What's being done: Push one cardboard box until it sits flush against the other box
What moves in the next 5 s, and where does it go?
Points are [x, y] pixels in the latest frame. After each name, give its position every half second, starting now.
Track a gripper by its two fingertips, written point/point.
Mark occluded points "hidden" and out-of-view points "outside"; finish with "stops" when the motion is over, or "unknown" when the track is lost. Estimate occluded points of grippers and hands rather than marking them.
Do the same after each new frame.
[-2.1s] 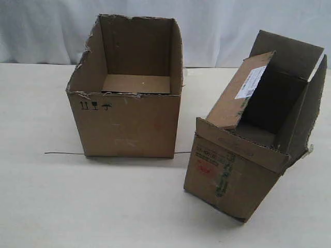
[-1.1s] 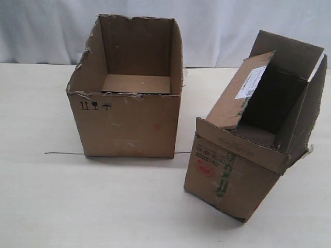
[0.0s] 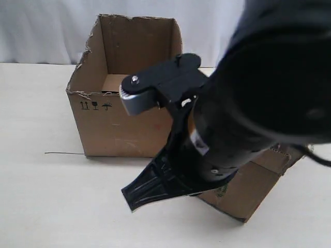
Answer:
narrow cardboard box with flaps: [255, 129] [265, 118] [274, 108] [277, 102] [276, 100] [277, 100] [267, 94] [250, 87] [235, 87] [238, 87] [223, 88]
robot's right gripper: [181, 178]/[184, 176] [232, 167]/[235, 165] [257, 129]/[260, 128] [305, 31]/[309, 30] outside outside [300, 137]/[301, 138] [261, 117]/[262, 118] [243, 116]/[244, 118] [271, 142]/[273, 143] [243, 129]/[244, 130]

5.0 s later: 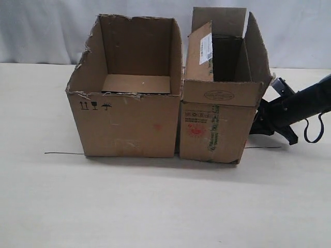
narrow cardboard box with flaps: [223, 88] [223, 88] [223, 87] [225, 88] [214, 87] [217, 87] [221, 87] stops
wide cardboard box with torn edges: [129, 89] [129, 89] [127, 89] [128, 89] [123, 89] stops
robot's right gripper: [243, 129]/[244, 130] [239, 123]/[240, 124] [233, 121]/[234, 122] [247, 135]/[248, 137] [233, 134]/[234, 136] [241, 131]/[242, 132] [275, 103]/[276, 105] outside outside outside outside

